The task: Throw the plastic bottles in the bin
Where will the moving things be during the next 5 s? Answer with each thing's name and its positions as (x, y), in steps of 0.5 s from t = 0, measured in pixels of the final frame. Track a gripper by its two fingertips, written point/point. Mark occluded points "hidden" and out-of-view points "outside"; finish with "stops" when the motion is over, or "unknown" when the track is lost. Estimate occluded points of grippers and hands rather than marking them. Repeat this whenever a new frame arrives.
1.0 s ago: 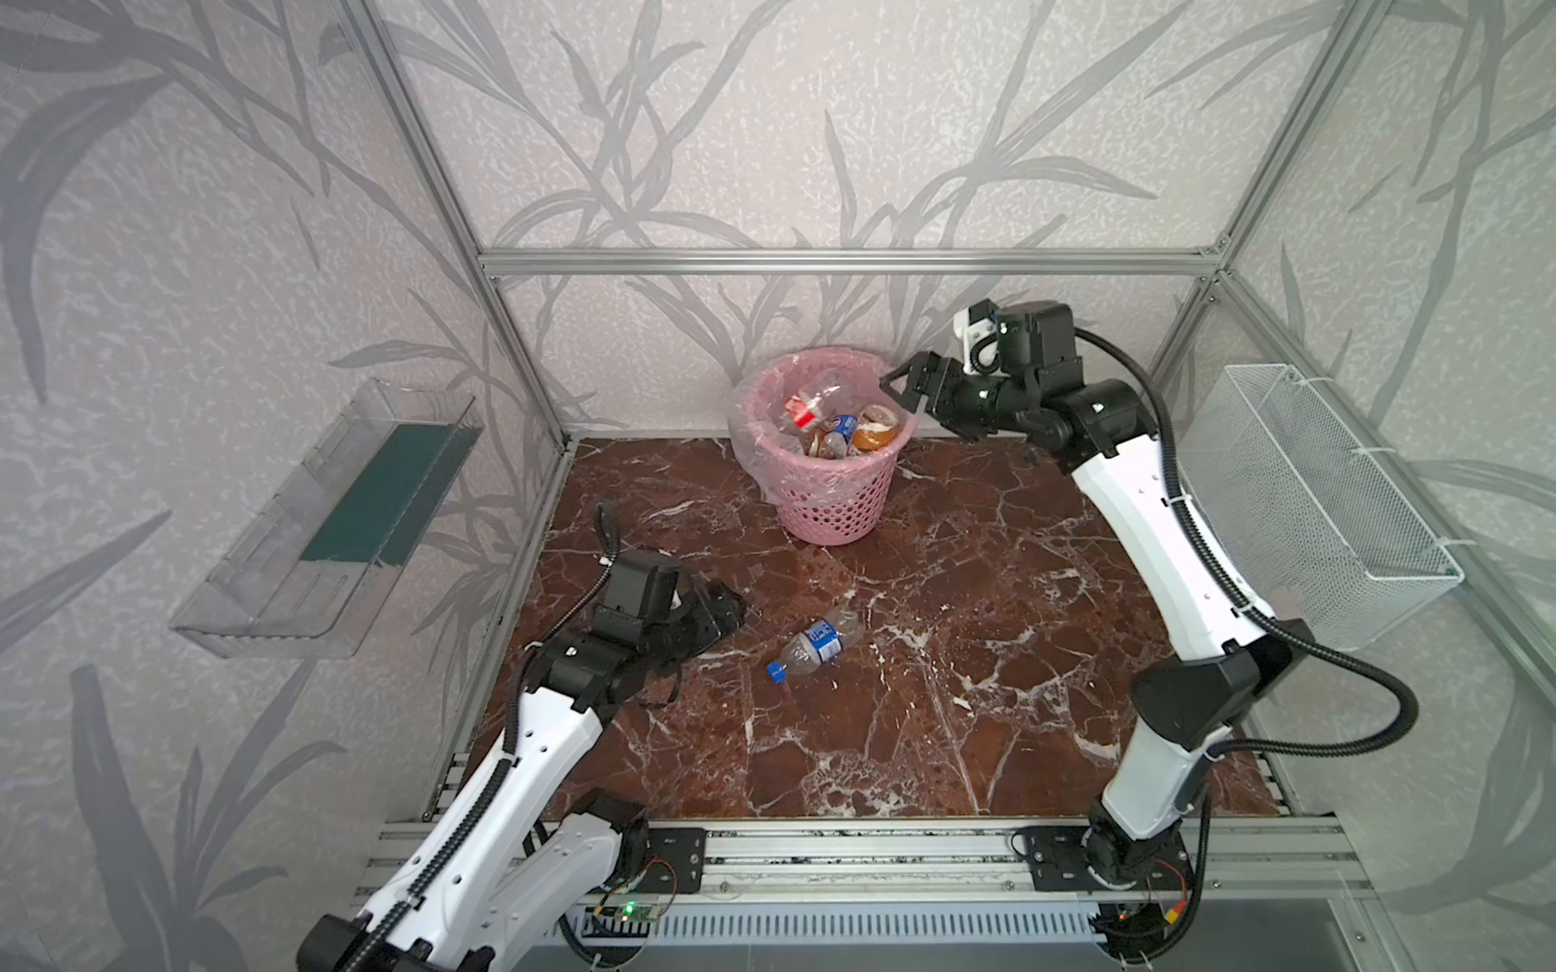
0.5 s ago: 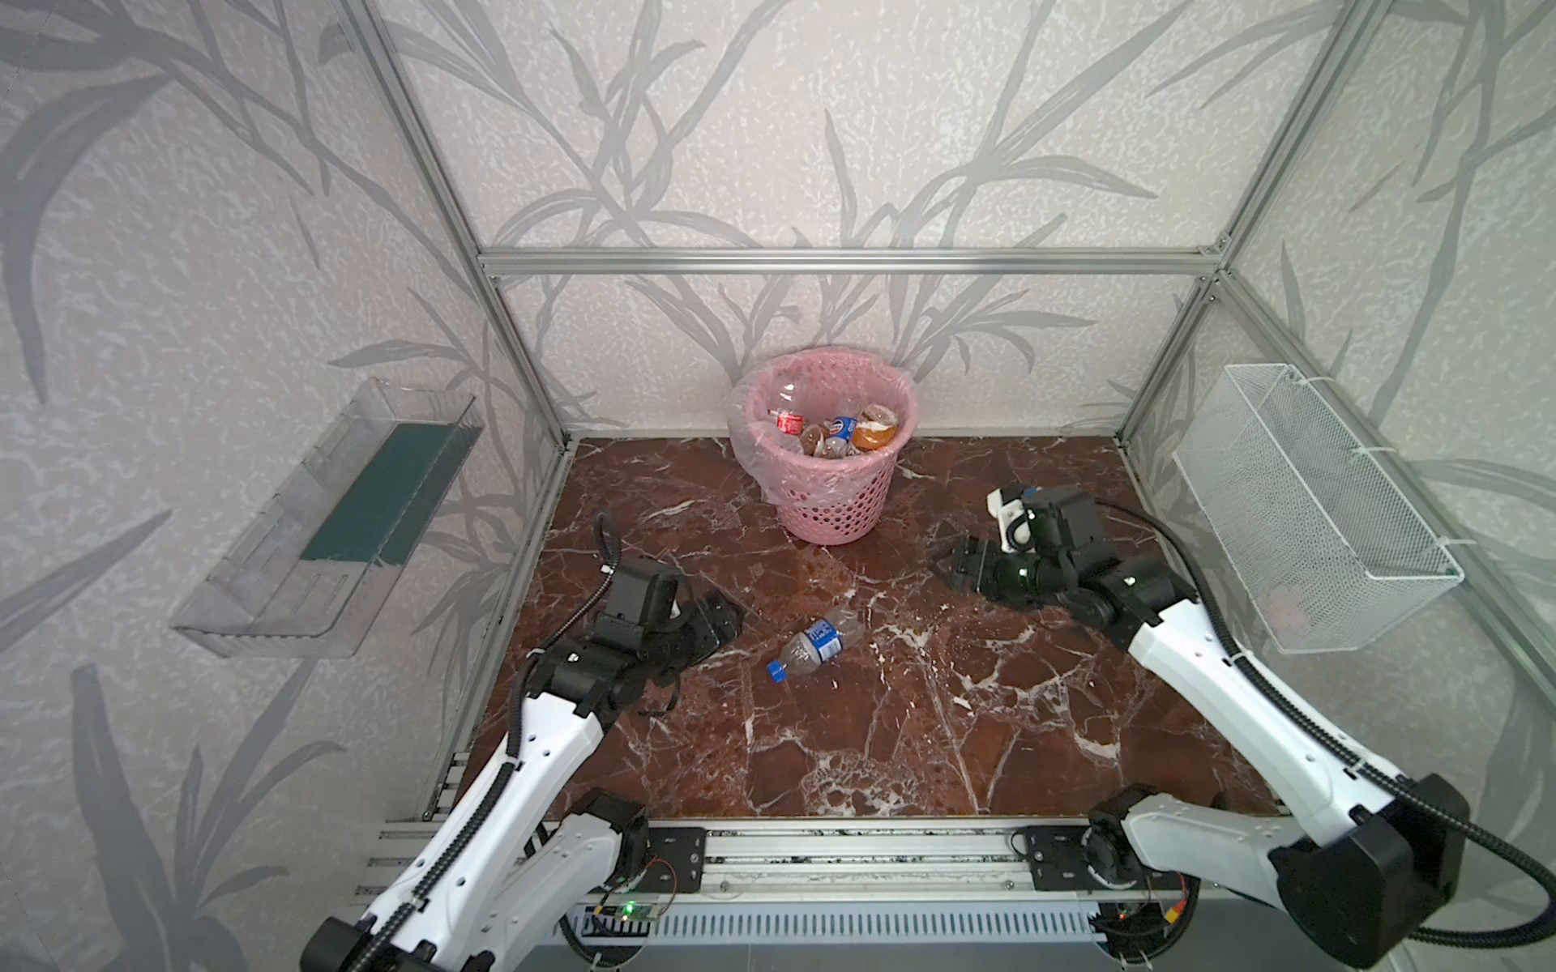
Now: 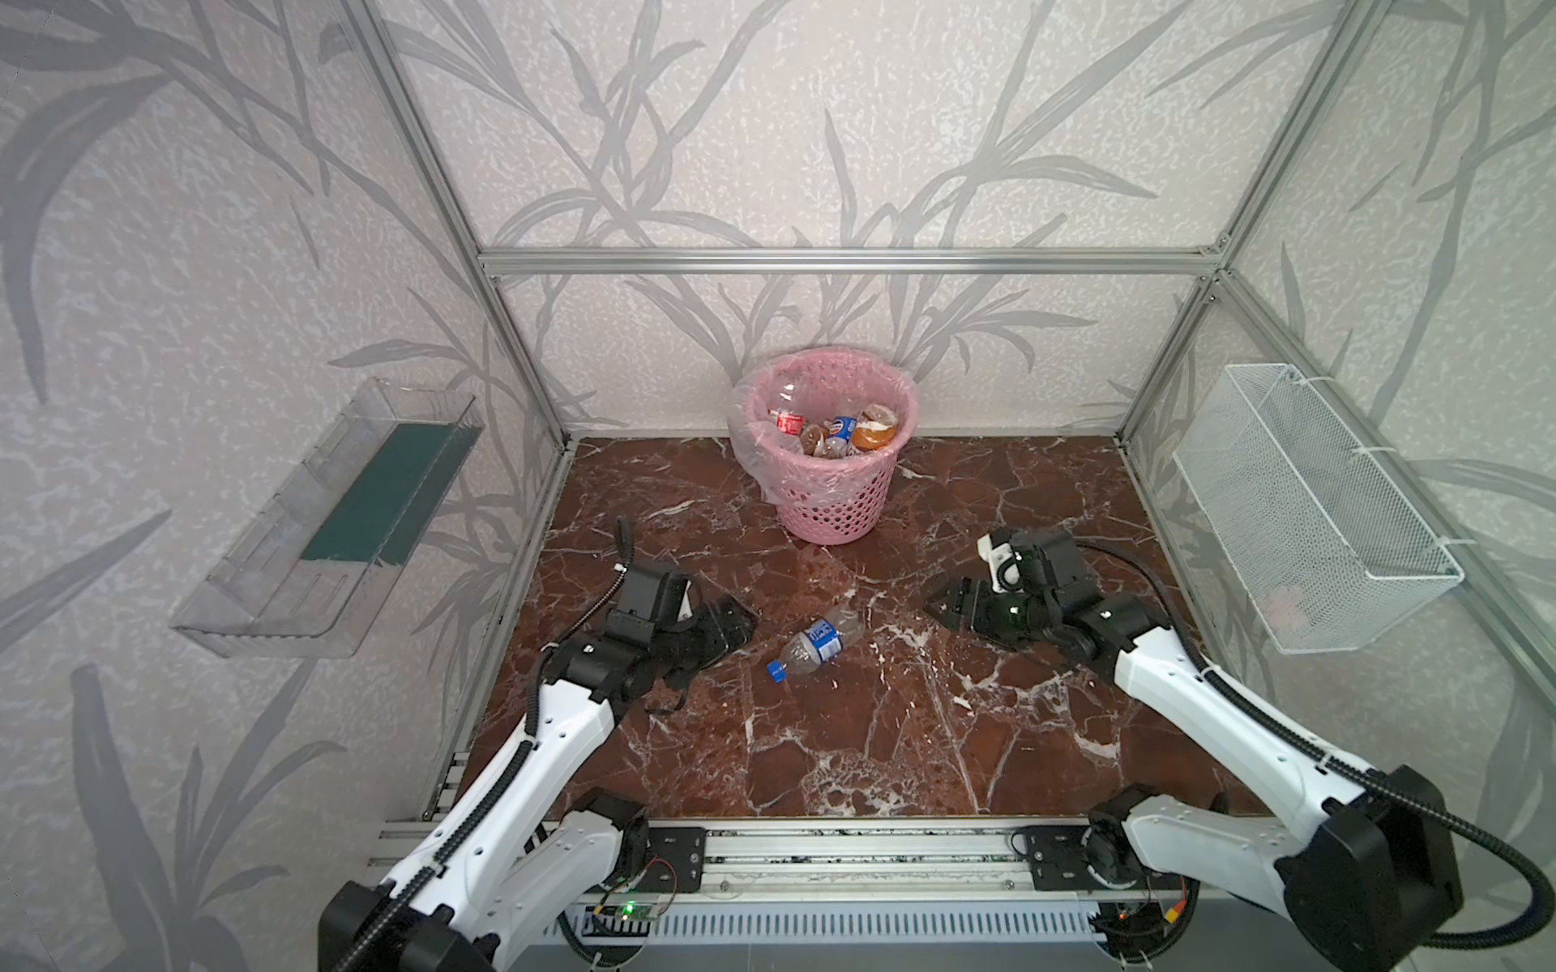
robot's left gripper: (713, 651)/(756, 621) (735, 644)/(778, 616) (766, 644)/(814, 625) (785, 653)/(833, 640) (800, 665)/(850, 654) (798, 652)/(849, 643) (799, 649)/(843, 643) (800, 647)/(833, 641) (785, 648)/(832, 641) (789, 644)/(829, 639) (785, 652)/(818, 647)

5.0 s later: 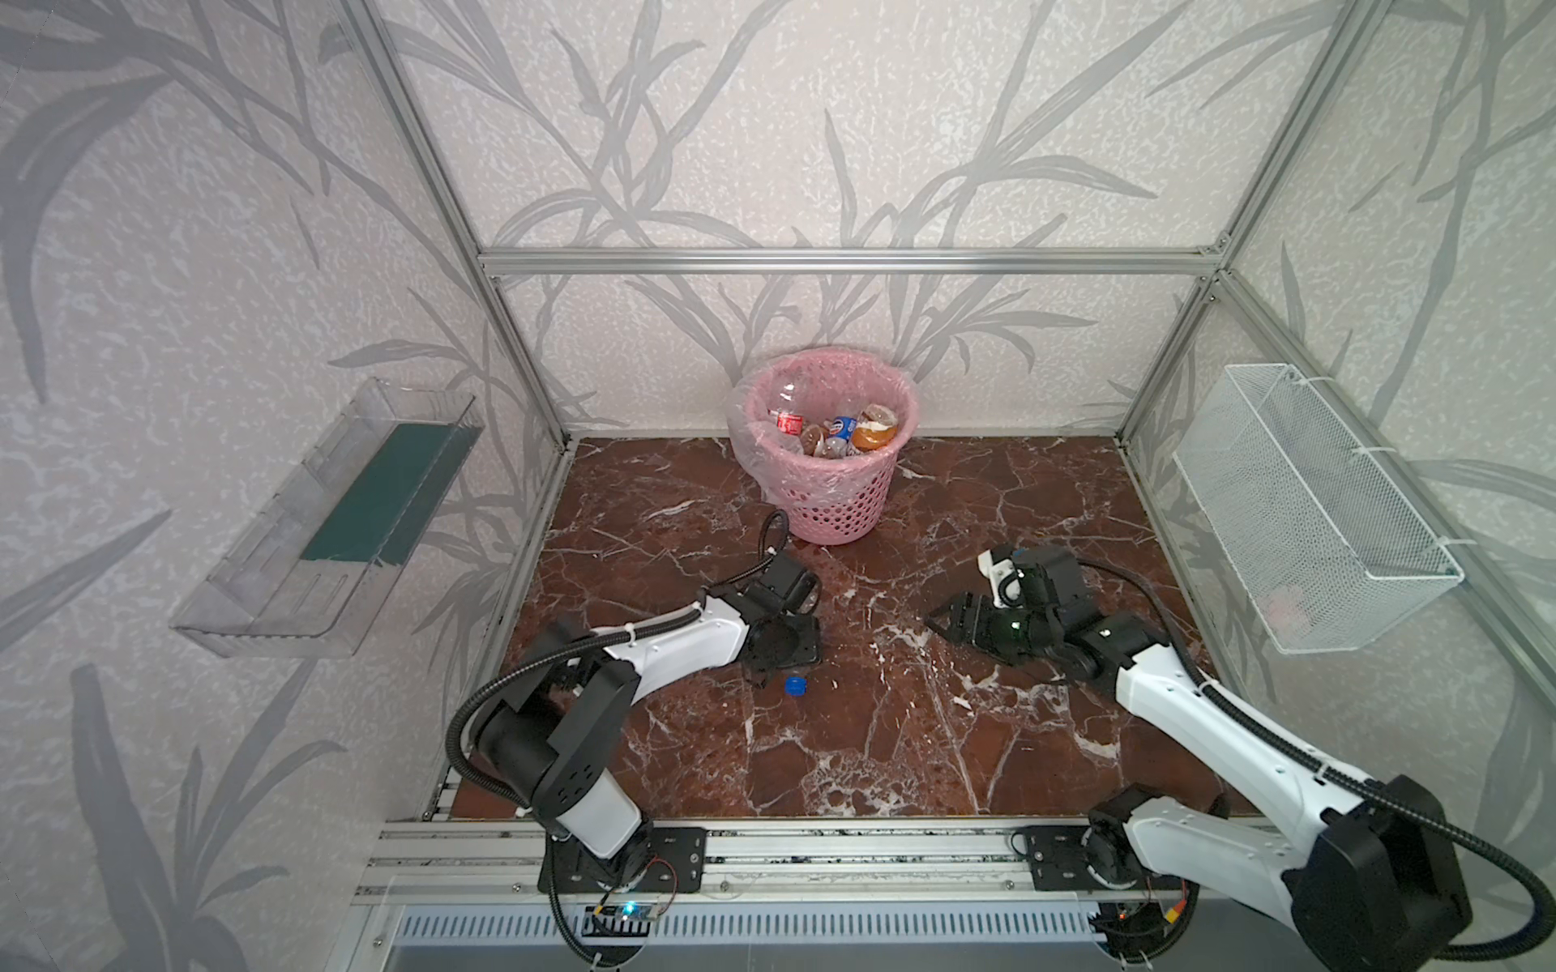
clear bottle with blue cap and label: (797, 642) (759, 688) (763, 581) (776, 453) (825, 399) (832, 416) stops
robot's left gripper: (785, 652)/(818, 647) (749, 697)/(782, 689) (729, 713)/(763, 702) (760, 412)/(808, 391) (682, 536)/(744, 513) (650, 599)/(707, 570) (579, 600)/(641, 565) (551, 629)/(610, 591) (578, 597)/(636, 573) (600, 572)/(657, 556) (600, 571)/(658, 556)
robot's right gripper: (926, 620)/(958, 635) (923, 620)/(953, 635) (918, 626)/(949, 641) (922, 623)/(952, 637) (925, 637)/(956, 652) (951, 617)/(983, 630) (1009, 585)/(1056, 592) (1025, 581)/(1077, 588) (1009, 555)/(1058, 559) stops

